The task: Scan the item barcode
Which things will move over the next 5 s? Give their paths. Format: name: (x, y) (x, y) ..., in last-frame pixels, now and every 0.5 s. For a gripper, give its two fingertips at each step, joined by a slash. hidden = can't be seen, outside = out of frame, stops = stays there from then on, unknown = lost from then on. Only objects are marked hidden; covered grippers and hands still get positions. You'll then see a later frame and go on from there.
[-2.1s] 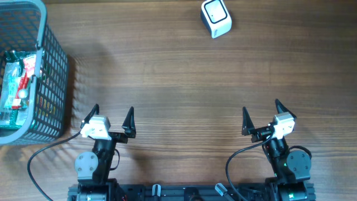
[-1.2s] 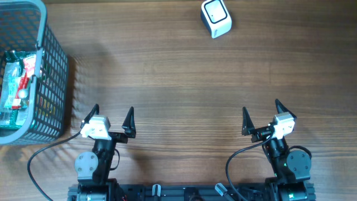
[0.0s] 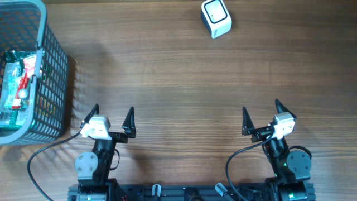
robot's left gripper: (99, 104)/(127, 106) (98, 102)/(127, 105) (72, 91)/(109, 91) (34, 14)/(78, 6) outside outside/(15, 48) (10, 71)/(41, 63) (32, 76)/(58, 69) (37, 76)/(58, 71) (40, 75)/(57, 71) (39, 71)/(53, 68)

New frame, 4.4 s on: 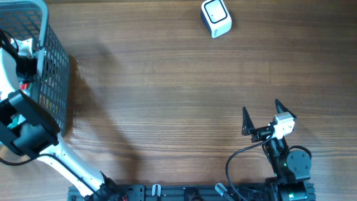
green-lidded jar: hidden hidden hidden (37, 17) (172, 70) (214, 92) stops
robot's left gripper: (39, 76)/(58, 71) (41, 74)/(54, 70) outside (36, 19)/(56, 15) (160, 63)/(176, 65) (206, 86)/(220, 90) (206, 91)/(229, 97) (144, 28)/(178, 25) outside (4, 92)/(35, 77) (25, 100)/(48, 92)

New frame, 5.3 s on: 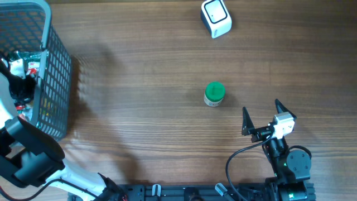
green-lidded jar: (214, 94) (214, 94) (214, 94) (214, 94) (214, 94) (214, 94) (225, 100) (237, 106) (243, 108) stops
small yellow bottle with silver cap: (37, 99) (17, 75) hidden (65, 11) (158, 51) (197, 74) (209, 87) (218, 89) (221, 86) (221, 91) (221, 91)
robot's left gripper: (30, 98)/(44, 93) (36, 92)/(43, 90) outside (64, 1)/outside (174, 44)/(182, 45) (202, 62)/(209, 63) (207, 77)/(214, 78) (225, 85)/(232, 87) (221, 80)/(227, 82) (214, 80)/(239, 90) outside/(190, 4)

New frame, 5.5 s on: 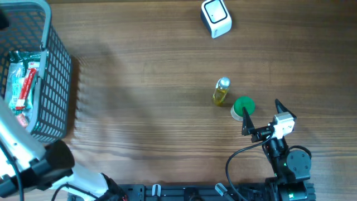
large green and white 3M packet: (23, 89) (23, 89) (23, 89) (16, 87) (7, 84) (17, 75) (99, 44) (147, 70) (175, 86) stops
small pale teal packet: (20, 90) (20, 90) (20, 90) hidden hidden hidden (89, 28) hidden hidden hidden (172, 87)
red stick sachet: (26, 89) (26, 89) (26, 89) hidden hidden hidden (81, 20) (143, 50) (180, 68) hidden (198, 92)
pink tissue pack: (14, 124) (14, 124) (14, 124) (12, 123) (9, 120) (6, 118) (6, 118) (6, 118) (6, 118) (6, 118) hidden
robot's left gripper: outside outside/(28, 87) (7, 103)/(36, 94) (25, 100)/(35, 98) (20, 89)/(21, 89) outside (97, 44)/(97, 44) (159, 79)/(160, 79) (170, 94)/(184, 96) (165, 84)/(192, 88) (5, 35)/(34, 8)

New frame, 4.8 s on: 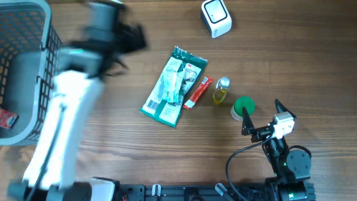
pink tissue pack: (6, 118) hidden hidden hidden hidden hidden (16, 108) (16, 108) hidden hidden (47, 41)
robot's left gripper: (108, 39)/(140, 31) outside outside/(3, 89) outside/(9, 101) outside/(10, 105) (2, 115)/(5, 110) outside outside/(11, 92) (14, 112)/(19, 103) (3, 95)/(5, 91) (75, 44)/(76, 43)

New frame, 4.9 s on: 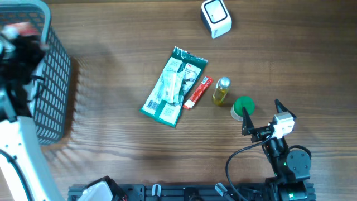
pink tissue pack: (20, 31) (154, 80) (194, 105) (201, 112) stops
robot's left gripper: (39, 37)/(40, 36) (173, 84)/(174, 84) (166, 85)/(183, 86) (139, 91)/(146, 91) (146, 97)/(160, 95) (138, 87)/(164, 83) stops
robot's right gripper: (245, 107)/(275, 101) (245, 107)/(275, 101) (245, 107)/(275, 101) (245, 107)/(275, 101) (245, 107)/(275, 101) (247, 106)/(273, 103) (282, 99)/(316, 97) (254, 74)/(283, 79) (242, 91)/(268, 99) (236, 99)/(258, 109) (237, 107)/(256, 115)

